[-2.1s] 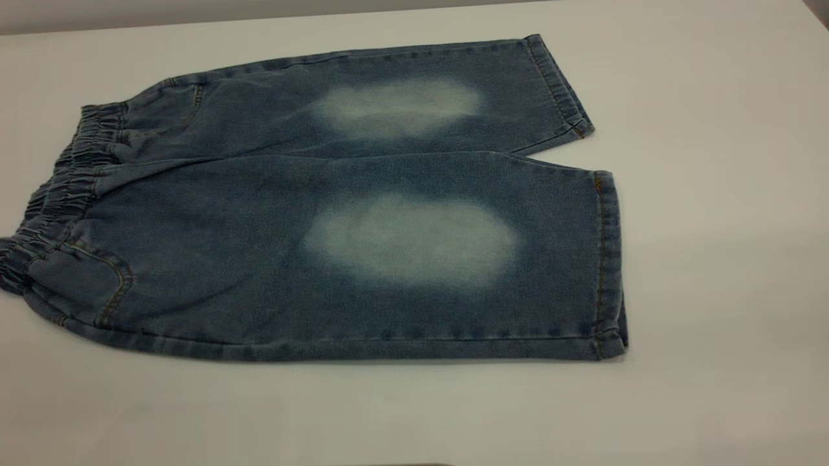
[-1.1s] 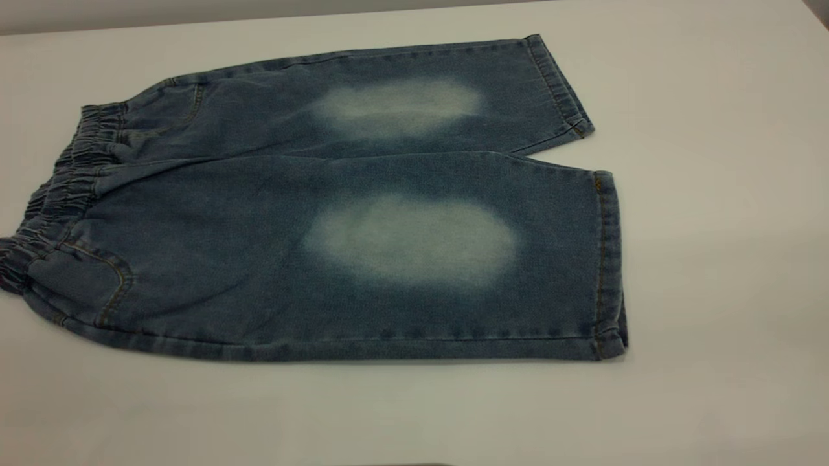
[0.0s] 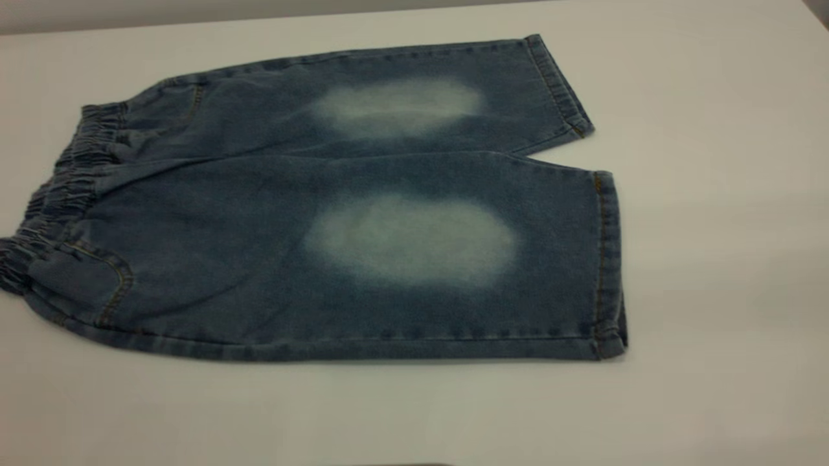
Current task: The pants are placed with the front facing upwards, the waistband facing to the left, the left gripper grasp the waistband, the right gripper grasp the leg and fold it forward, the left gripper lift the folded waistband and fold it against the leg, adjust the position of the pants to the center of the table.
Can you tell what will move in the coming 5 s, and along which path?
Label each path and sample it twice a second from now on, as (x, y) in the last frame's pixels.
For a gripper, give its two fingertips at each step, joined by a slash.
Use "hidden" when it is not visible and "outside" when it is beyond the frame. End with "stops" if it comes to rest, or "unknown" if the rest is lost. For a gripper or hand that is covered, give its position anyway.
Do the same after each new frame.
blue denim pants: (329, 210) (329, 210) (329, 210) (329, 210) (329, 210) (328, 210) (328, 213) (333, 214) (334, 212) (330, 206) (308, 194)
robot's left gripper: outside outside outside outside/(20, 189) outside/(59, 228) (19, 264)/(61, 246) (36, 260)/(47, 256) (67, 220)/(77, 217) (69, 221)/(80, 218) (71, 224)/(81, 220) (54, 182)/(65, 179)
robot's right gripper: outside outside (749, 118)/(797, 143) (709, 100)/(752, 127) (709, 99)/(753, 126) (708, 108)/(751, 134) (658, 240)/(701, 270) (600, 343)/(645, 366) (576, 329)/(617, 352) (582, 301)/(592, 306) (549, 218)/(551, 219)

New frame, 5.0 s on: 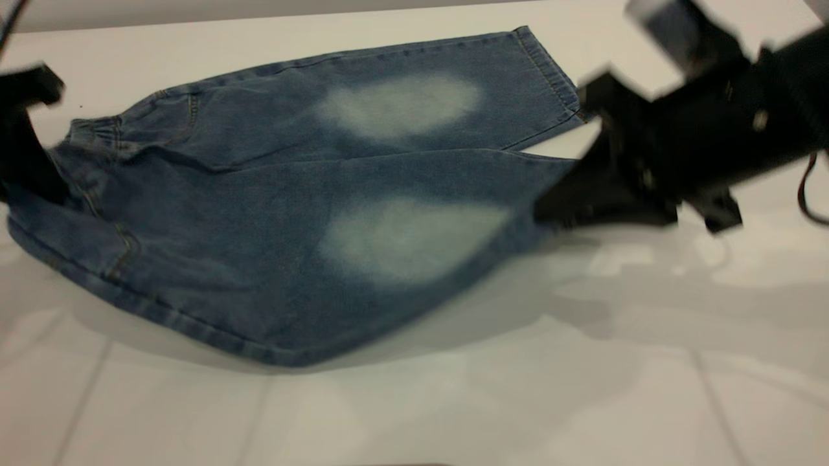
blue denim pants: (308, 194) (295, 129) (284, 98) (284, 108) (294, 125) (307, 139) (301, 116) (314, 122) (325, 123) (313, 112) (299, 107)
robot's left gripper: (54, 182)/(65, 179) (26, 68)/(36, 61) (4, 5)/outside (46, 33)/(54, 25) (71, 67)/(80, 61) (86, 94)/(95, 88) (68, 38)/(73, 27) (93, 115)/(93, 105) (112, 175)/(113, 165) (105, 110)/(107, 101) (79, 116)/(83, 108)
robot's right gripper: (549, 218)/(551, 219) (499, 7)/(501, 10) (503, 1)/(505, 3) outside (524, 11)/(526, 14) outside (519, 10)/(520, 15) outside (476, 10)/(476, 14) outside (488, 27)/(488, 31)

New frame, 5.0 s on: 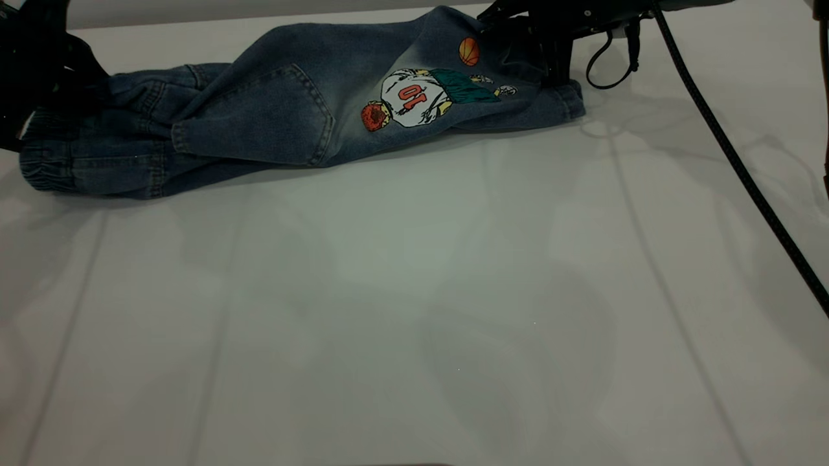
blue denim pants: (298, 106) (287, 101) (276, 95) (279, 95) (291, 98) stops
robot's left gripper: (79, 116)/(83, 108) (83, 118)/(94, 101) (52, 67)/(72, 36) (48, 38)/(63, 3) (44, 76)/(61, 30) (30, 7)/outside outside outside outside/(21, 105) (12, 171)/(43, 126) (51, 156)/(78, 113)
robot's right gripper: (488, 27)/(489, 31) (479, 6)/(481, 25) outside outside outside outside outside outside/(435, 18) stops

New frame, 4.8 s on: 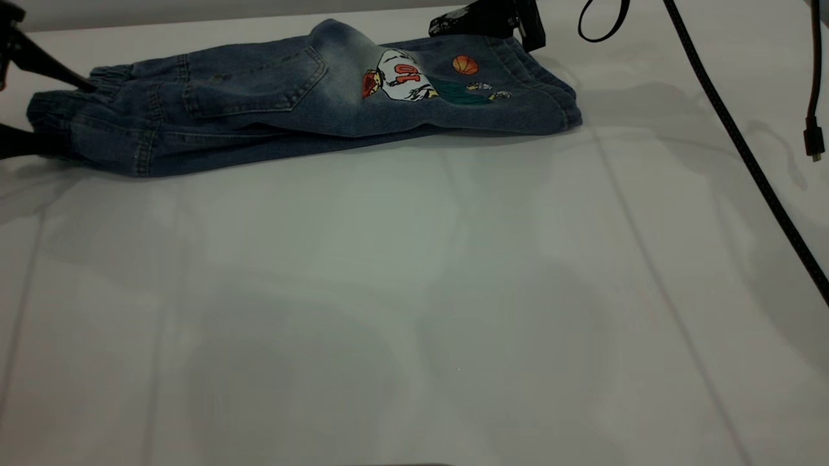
blue denim pants: (298, 98) (284, 94) (270, 89) (263, 87) (284, 93) (312, 99) (345, 105) (356, 112) (358, 114) stops
robot's left gripper: (48, 148)/(73, 104) (73, 176)/(89, 149) (39, 76)/(45, 69) outside outside outside (339, 56)/(350, 53) outside outside outside outside
robot's right gripper: outside/(432, 20) outside/(431, 20) outside/(355, 1) (263, 45)/(291, 68) (263, 96)/(291, 116) outside outside outside outside (353, 59)/(386, 48) (378, 133)/(408, 122)

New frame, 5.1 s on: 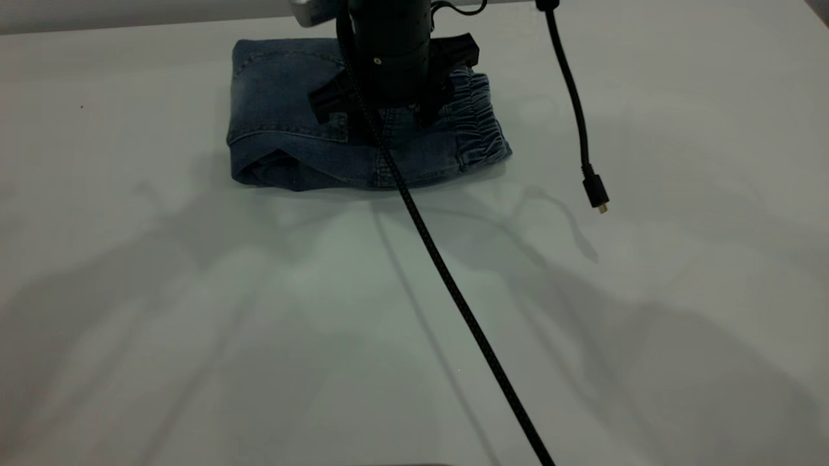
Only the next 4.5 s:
blue denim pants: (363, 115) (407, 141) stops
robot's right gripper: (383, 140)/(413, 129) (426, 183)/(457, 170) (369, 5)/outside outside outside outside outside outside outside outside

